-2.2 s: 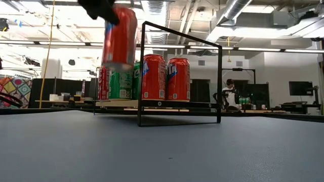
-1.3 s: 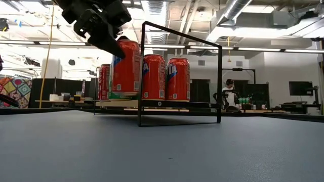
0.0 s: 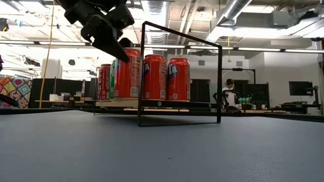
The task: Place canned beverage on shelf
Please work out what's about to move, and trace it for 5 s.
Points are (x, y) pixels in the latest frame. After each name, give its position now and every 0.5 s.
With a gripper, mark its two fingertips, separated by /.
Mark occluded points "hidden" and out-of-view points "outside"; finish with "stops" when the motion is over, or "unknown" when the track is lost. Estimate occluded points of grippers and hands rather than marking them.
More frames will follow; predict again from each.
left gripper: (128, 62)/(134, 53) (125, 61)/(125, 57) (122, 60)/(117, 59) (119, 55)/(116, 53) outside outside outside outside (86, 22)/(66, 0) (86, 23)/(64, 0) (79, 15)/(54, 0)
right gripper: outside outside outside outside outside outside outside outside outside (274, 12)/(281, 2) (261, 33)/(269, 13)

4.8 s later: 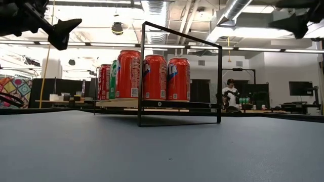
left gripper: (82, 20)/(59, 0) (75, 8)/(48, 0) (77, 23)/(49, 0) (78, 53)/(56, 23) (80, 56)/(63, 26) stops
right gripper: (268, 25)/(274, 5) (251, 45)/(261, 25) (248, 54)/(252, 40) (248, 55)/(251, 43) stops

